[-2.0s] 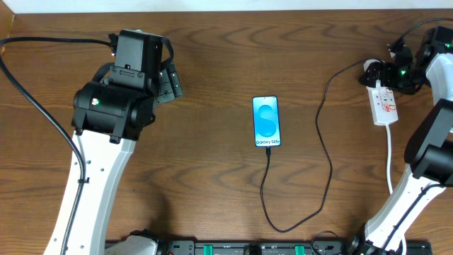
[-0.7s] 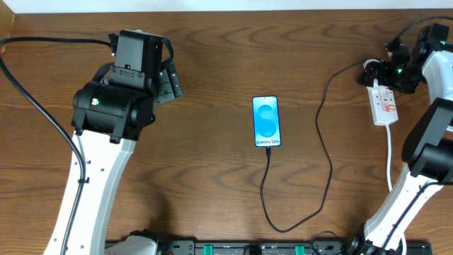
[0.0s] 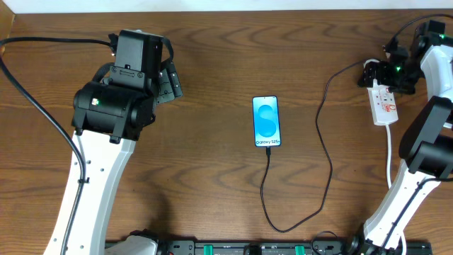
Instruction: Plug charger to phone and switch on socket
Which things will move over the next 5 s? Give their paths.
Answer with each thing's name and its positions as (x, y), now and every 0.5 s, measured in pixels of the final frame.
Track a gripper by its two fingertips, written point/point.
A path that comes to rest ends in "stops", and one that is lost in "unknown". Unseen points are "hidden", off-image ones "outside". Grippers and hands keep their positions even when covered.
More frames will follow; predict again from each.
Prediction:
robot's right gripper: (359, 83)/(388, 89) (354, 84)/(381, 92) (366, 76)/(395, 84) (364, 77)/(393, 84) (362, 82)/(390, 89) (360, 79)/(386, 87) (367, 81)/(394, 92) (401, 66)/(437, 84) (412, 58)/(451, 79) stops

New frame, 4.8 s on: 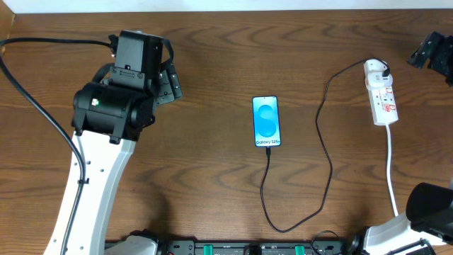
robot's left gripper: (129, 86)/(167, 77) (128, 93)/(163, 82) (109, 124)/(139, 114) (111, 139)/(140, 129) (118, 149)/(149, 141) (119, 148)/(152, 142) stops
robot's right gripper: (412, 58)/(451, 79) (412, 58)/(451, 79) (413, 59)/(451, 80) (413, 59)/(452, 80) (413, 59)/(452, 80) (413, 59)/(452, 80) (413, 59)/(452, 80) (413, 59)/(452, 80) (408, 48)/(446, 68) (328, 69)/(359, 78) (297, 94)/(330, 95)

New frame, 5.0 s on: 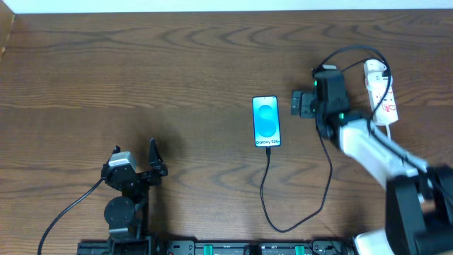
robot's left gripper: (120, 148)/(152, 142) (120, 148)/(152, 142) (120, 148)/(153, 142) (120, 148)/(153, 142) (120, 148)/(153, 142) (120, 148)/(153, 142) (120, 148)/(153, 142) (122, 145)/(157, 143) (129, 143)/(163, 145) stops
robot's right gripper: (297, 94)/(330, 95) (332, 116)/(368, 123) (344, 138)/(380, 147) (347, 140)/(389, 144) stops

